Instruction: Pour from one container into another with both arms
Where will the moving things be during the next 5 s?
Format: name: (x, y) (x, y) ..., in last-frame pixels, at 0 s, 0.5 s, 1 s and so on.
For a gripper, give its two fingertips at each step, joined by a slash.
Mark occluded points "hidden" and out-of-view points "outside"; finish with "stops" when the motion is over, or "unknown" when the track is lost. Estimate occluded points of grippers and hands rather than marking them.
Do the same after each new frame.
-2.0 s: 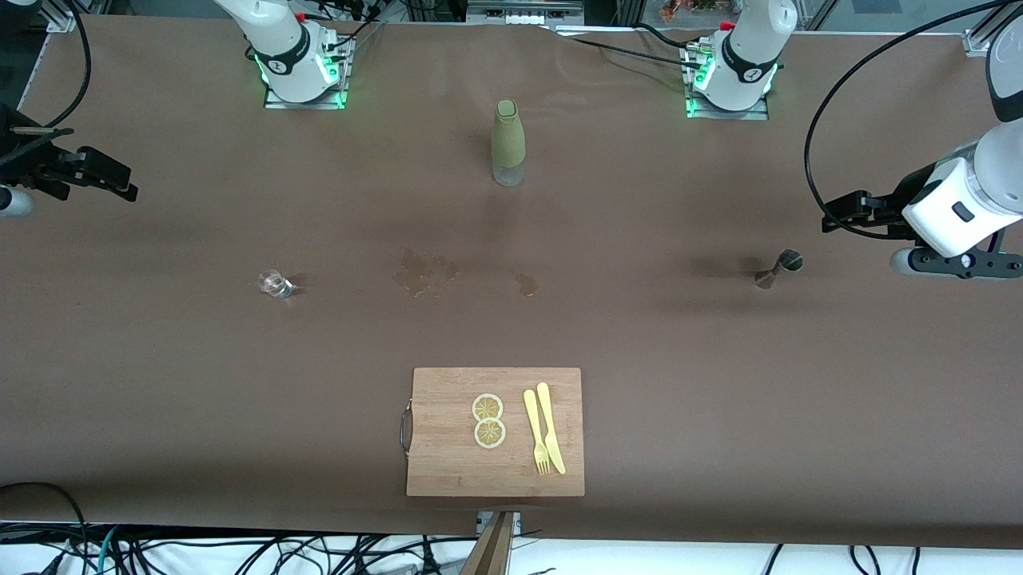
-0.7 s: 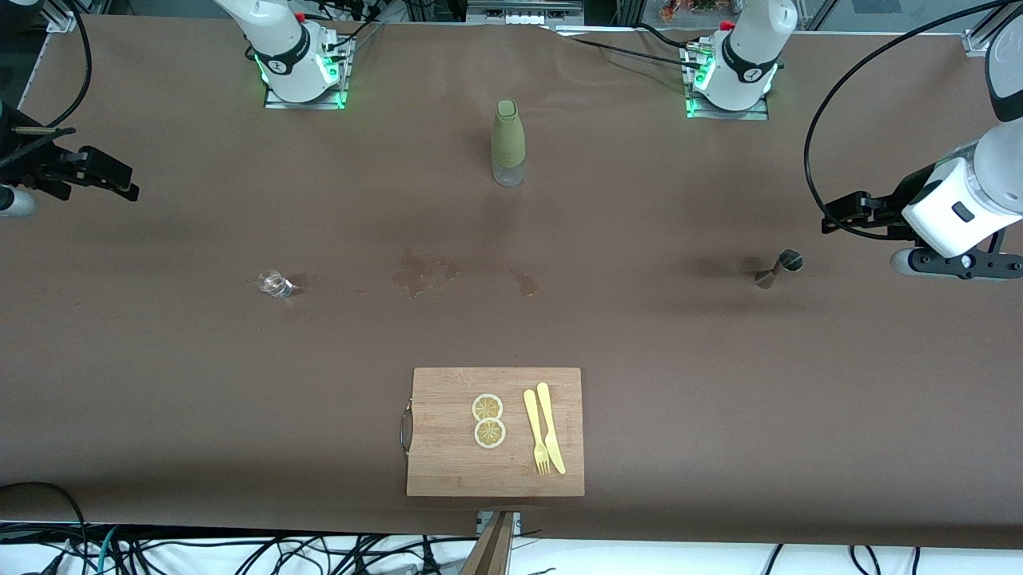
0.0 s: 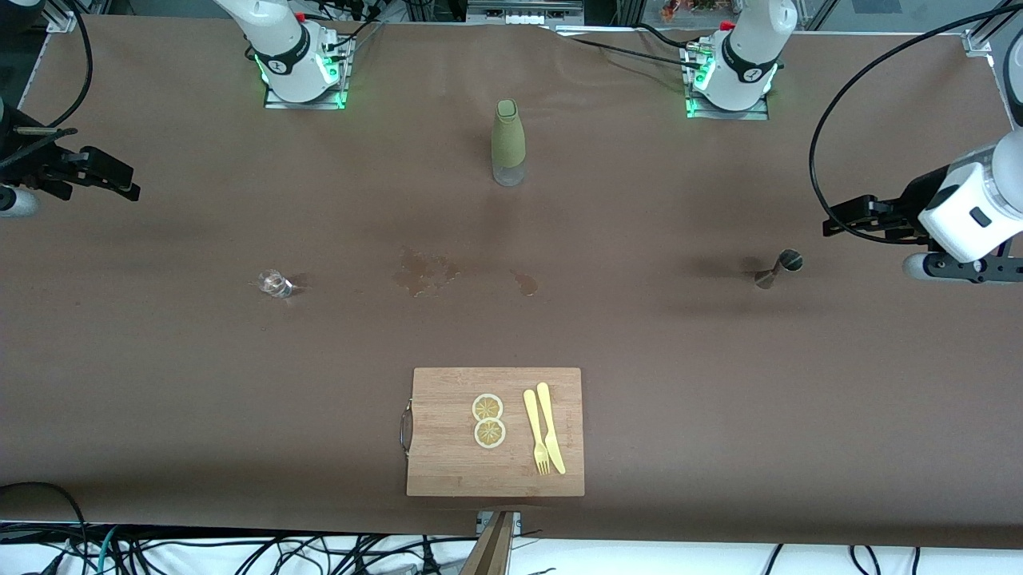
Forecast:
robot's left gripper: (826, 229)/(883, 233) (865, 236)/(919, 239) (894, 235)/(942, 251) (885, 225)/(910, 267) (870, 218)/(872, 267) (838, 223)/(832, 270) (813, 226)/(809, 268) (796, 230)/(798, 270) (784, 240)/(788, 280) (768, 245)/(772, 283) (768, 245)/(772, 283)
robot's right gripper: (70, 194)/(133, 195) (72, 193)/(135, 194) (93, 185)/(152, 185) (80, 200)/(135, 186) (106, 230)/(149, 199) (143, 268)/(166, 228) (196, 295)/(208, 252) (232, 306)/(240, 265) (256, 306)/(262, 266) (274, 308)/(280, 268) (281, 306)/(285, 267)

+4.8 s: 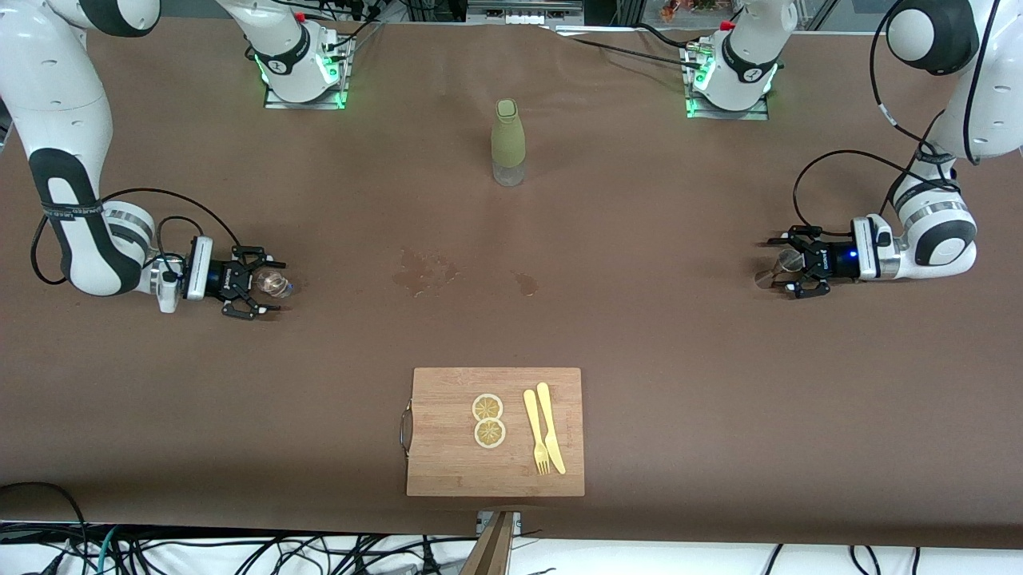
small clear glass: (277, 284) (277, 284) (275, 283) (274, 281) (282, 281) (302, 276) (337, 269) (371, 261) (405, 254) (424, 249) (425, 246)
metal jigger: (778, 268) (777, 263) (774, 261) (744, 267) (645, 274) (553, 267) (522, 268) (490, 269) (460, 270) stops
robot's left gripper: (768, 245)/(772, 284) (764, 250)/(766, 275) (765, 260)/(766, 268) (732, 265)/(732, 274) (633, 275)/(631, 284) (549, 264)/(547, 274) (497, 255)/(496, 265) (473, 263)/(473, 273) (454, 268)/(453, 277) stops
robot's right gripper: (280, 306)/(285, 267) (285, 304)/(289, 268) (294, 296)/(296, 278) (298, 292)/(299, 280) (307, 289)/(308, 279) (329, 283)/(329, 274) (368, 274)/(367, 265) (407, 264)/(405, 256) (434, 259)/(433, 251) (451, 255)/(450, 247) (450, 254)/(449, 246)

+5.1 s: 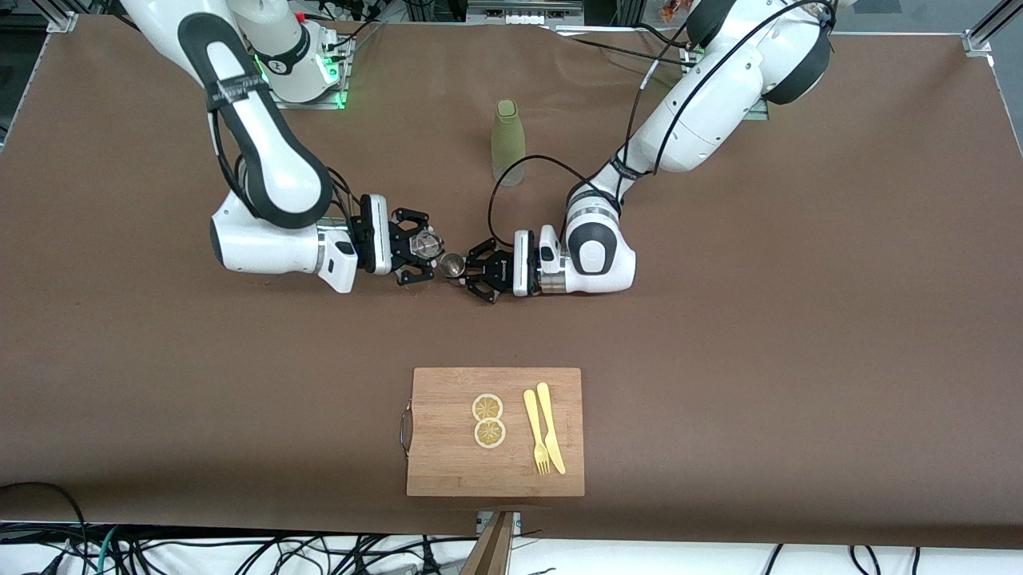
small clear glass: (425, 246) (431, 242) (427, 243) (428, 244) (428, 245) (428, 246) (428, 246) (414, 247) (366, 251) (299, 260) (273, 259)
metal jigger: (456, 272) (456, 272) (456, 273) (456, 274) (456, 275) (456, 275) (456, 275) (457, 276) (468, 280) (512, 284) (589, 291)
robot's left gripper: (447, 268)/(447, 278) (447, 269)/(447, 278) (447, 271)/(447, 280) (448, 272)/(448, 282) (448, 272)/(448, 282) (448, 272)/(448, 282) (448, 273)/(448, 282) (449, 274)/(449, 283) (456, 278)/(455, 288) (501, 282)/(500, 292) (583, 290)/(581, 299)
robot's right gripper: (448, 252)/(447, 244) (451, 248)/(451, 241) (441, 251)/(441, 244) (442, 253)/(442, 245) (442, 254)/(442, 246) (442, 254)/(442, 246) (445, 255)/(445, 247) (440, 253)/(440, 245) (395, 258)/(395, 249) (335, 265)/(335, 256) (304, 264)/(304, 257)

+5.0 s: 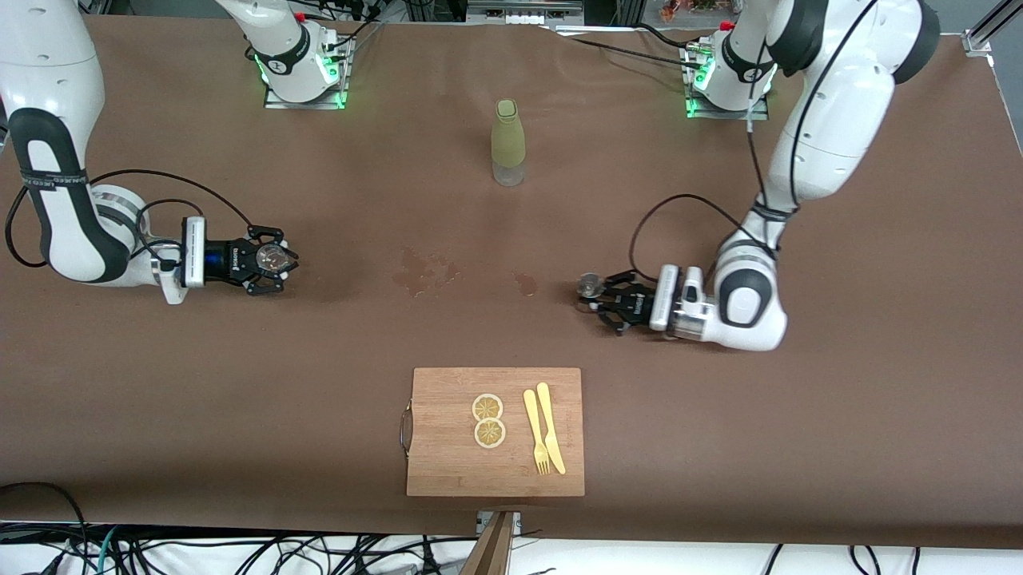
small clear glass: (273, 259) (281, 265) (284, 271) stops
metal jigger: (588, 291) (673, 291) (746, 274) (776, 264) stops
robot's left gripper: (582, 290)/(580, 299) (666, 288)/(664, 297) (731, 273)/(730, 282) (766, 262)/(765, 271) (774, 259)/(774, 268) (769, 258)/(768, 267) (784, 252)/(781, 284) (826, 258)/(814, 300) (841, 253)/(833, 302) (825, 229)/(836, 279) (851, 253)/(883, 304)
robot's right gripper: (304, 264)/(304, 257) (308, 269)/(308, 262) (312, 278)/(312, 271) (307, 291)/(308, 265) (271, 299)/(273, 260) (224, 293)/(233, 252) (207, 287)/(222, 245) (197, 277)/(220, 238) (159, 255)/(195, 226) (101, 212)/(156, 207) (77, 196)/(136, 200)

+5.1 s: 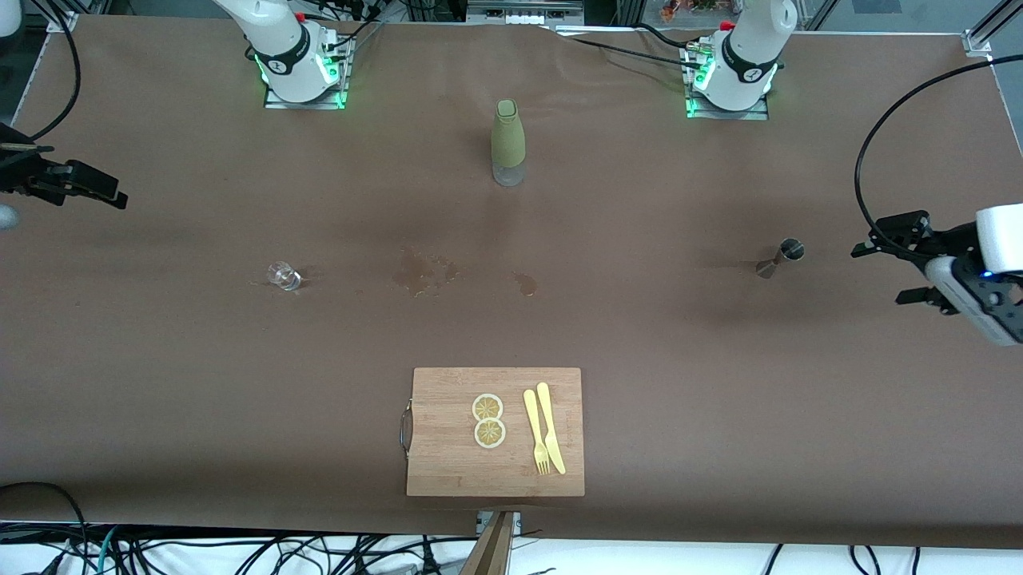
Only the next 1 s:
robot's left gripper: (855, 253)/(896, 296) (847, 227)/(904, 241) (830, 206)/(894, 212)

